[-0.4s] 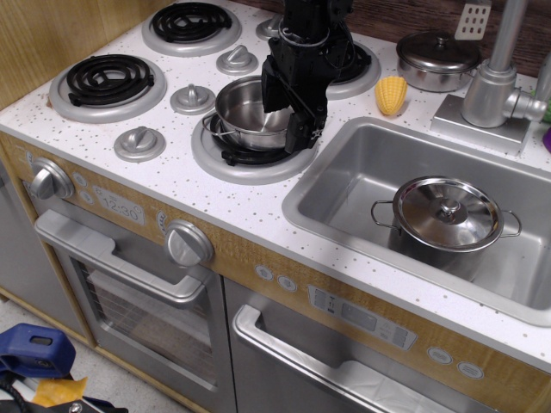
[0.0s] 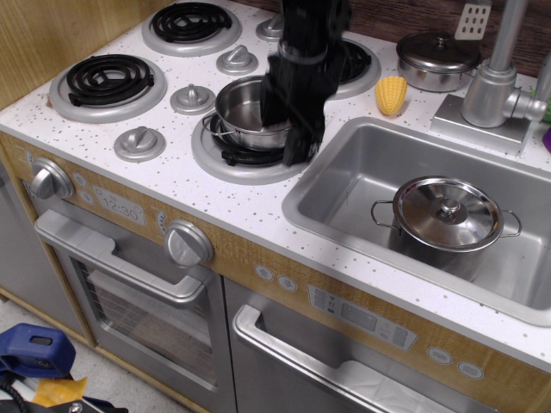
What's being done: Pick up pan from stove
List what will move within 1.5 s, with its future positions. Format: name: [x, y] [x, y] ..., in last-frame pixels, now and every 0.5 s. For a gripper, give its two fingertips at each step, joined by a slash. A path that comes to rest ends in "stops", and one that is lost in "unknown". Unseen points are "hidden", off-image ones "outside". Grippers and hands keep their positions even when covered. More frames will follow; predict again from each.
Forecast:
small open silver pan: [259, 114] [259, 116] [256, 102] [252, 78]
black robot gripper: [269, 126]/[291, 164] [274, 142]/[282, 164] [272, 129]/[275, 147] [268, 104]/[269, 121]

